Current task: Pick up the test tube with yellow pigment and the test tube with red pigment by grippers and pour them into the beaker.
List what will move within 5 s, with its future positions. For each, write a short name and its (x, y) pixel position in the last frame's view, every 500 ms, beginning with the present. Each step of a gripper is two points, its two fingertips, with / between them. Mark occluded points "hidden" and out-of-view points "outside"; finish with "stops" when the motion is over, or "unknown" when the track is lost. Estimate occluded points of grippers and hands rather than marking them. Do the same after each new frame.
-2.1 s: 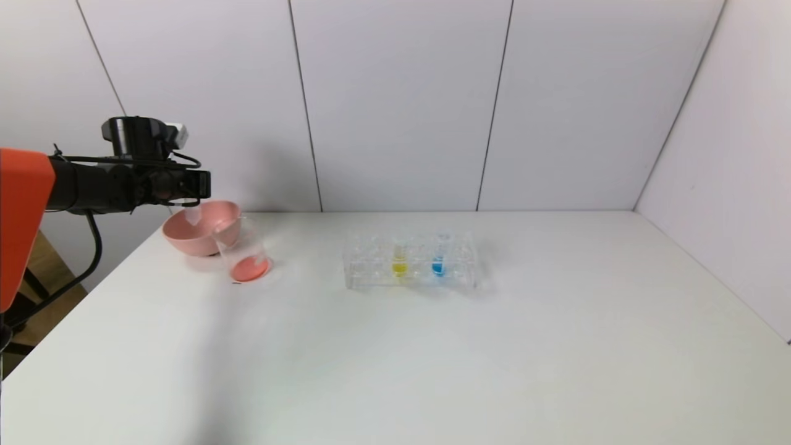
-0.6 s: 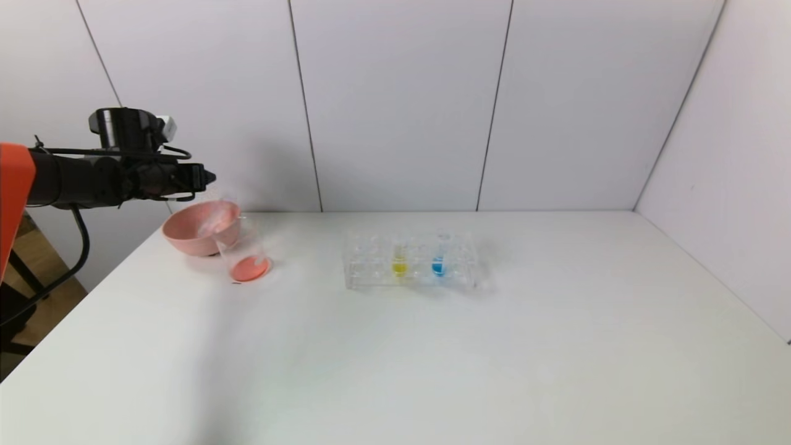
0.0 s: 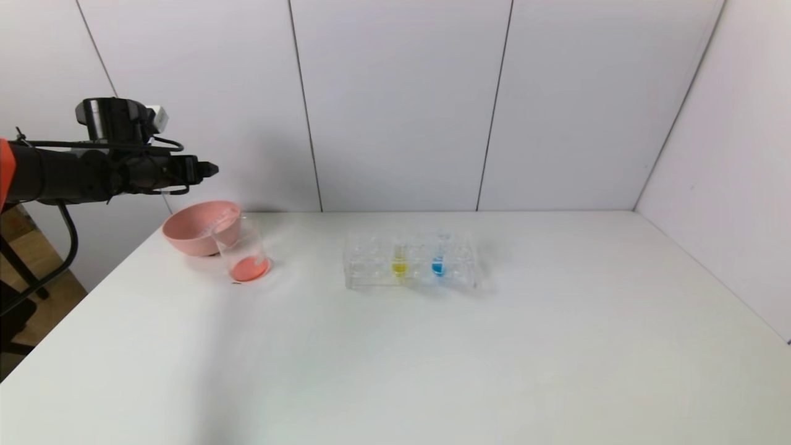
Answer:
robot's left gripper: (162, 171)/(213, 169) (142, 159)/(198, 156) (109, 141)/(178, 139) (79, 134)/(161, 135) (153, 174)/(240, 176) (242, 189)/(319, 187) (313, 212)/(380, 214) (344, 228)/(405, 232) (353, 222)/(407, 225) (359, 226)/(411, 229) (362, 229)/(416, 234)

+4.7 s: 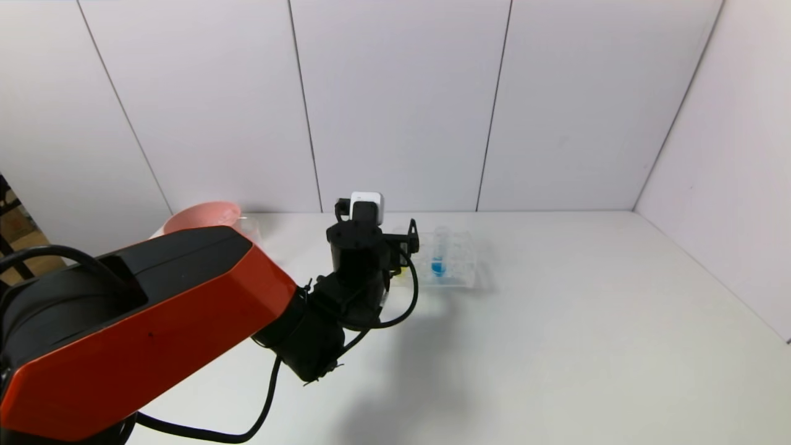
test tube with yellow pigment: (399, 253) (399, 253) (399, 253) (399, 253) (399, 253) (399, 253) (399, 253) (399, 250) (399, 244) (397, 237) (395, 229)
robot's left gripper: (362, 229)/(414, 233) (362, 228)/(416, 232) (364, 234)/(417, 238) (365, 232)/(417, 237) (370, 235)/(414, 240) (387, 236)/(399, 238) (386, 234)/(398, 235) (388, 233)/(400, 235) (386, 225)/(398, 228) (385, 219)/(397, 222) (385, 212)/(397, 215)

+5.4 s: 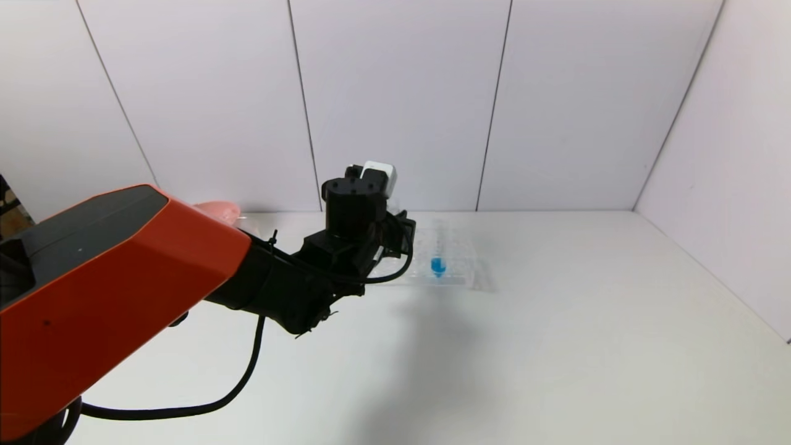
test tube with yellow pigment: (393, 226) (387, 218) (376, 205) (334, 182) (277, 161) (218, 151) (167, 162) (142, 175) (144, 178) (148, 180) (149, 185)
robot's left gripper: (386, 210)/(398, 212) (384, 202)/(397, 205) (373, 186)/(387, 189) (327, 162)/(341, 164) (265, 140)/(280, 141) (206, 131)/(220, 131) (150, 146)/(164, 145) (133, 160)/(147, 159) (135, 161)/(148, 160) (138, 165)/(151, 164) (142, 172)/(156, 173)

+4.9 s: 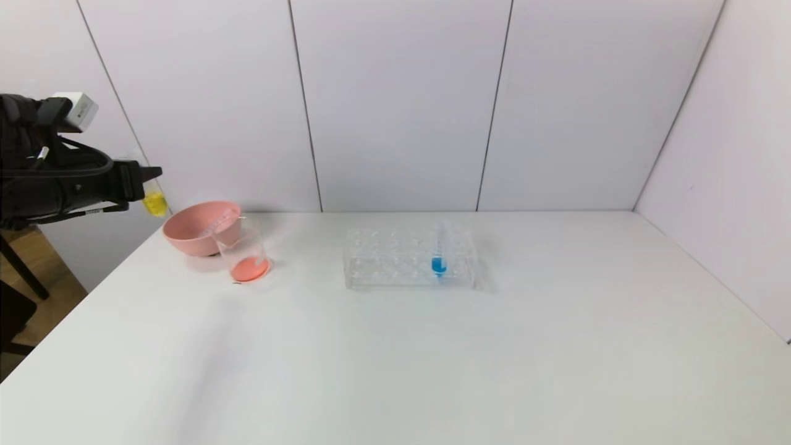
test tube with yellow pigment: (147, 184) (162, 193) (162, 195) (161, 195) (162, 196) (163, 196) (157, 197) (148, 200) (147, 198) (159, 198) (175, 201)
robot's left gripper: (141, 171)/(155, 171) (159, 179)/(171, 181) (158, 176)/(170, 181) (164, 177)/(174, 183) (168, 184)/(176, 192) (173, 180)/(181, 188) (165, 185)/(171, 195) (161, 191)/(164, 202) (158, 189)/(160, 201) (177, 190)/(178, 202) (191, 195)/(190, 208)

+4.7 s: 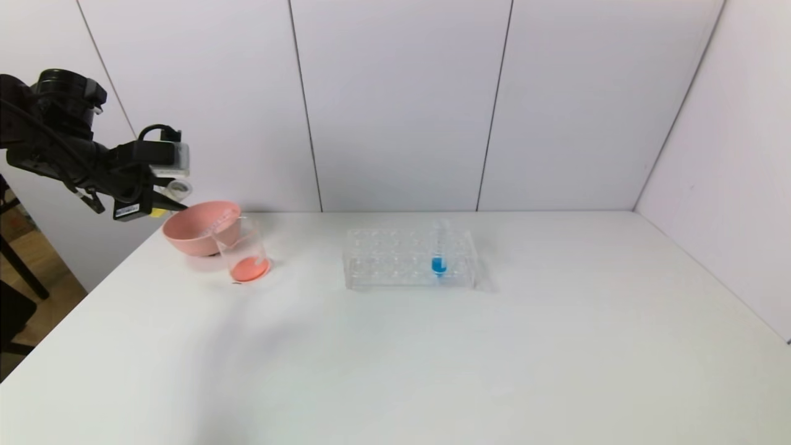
test tube with yellow pigment: (167, 198) (181, 204) (192, 205) (193, 205) stops
robot's left gripper: (183, 192)/(183, 204) (195, 198)/(195, 210) (204, 199)/(203, 211) (211, 201)/(209, 213) (208, 202)/(205, 214) stops

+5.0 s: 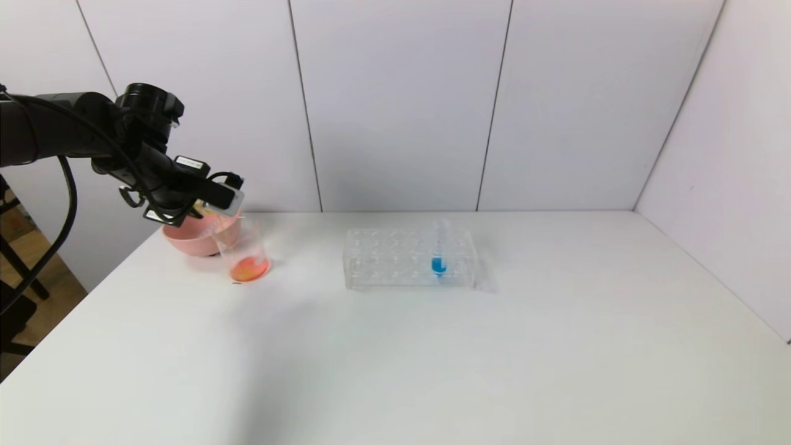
robot's left gripper: (205, 201)/(200, 213) (205, 203)/(201, 215) (205, 207)/(202, 219) (204, 210)/(201, 221) (203, 213)/(200, 225) stops

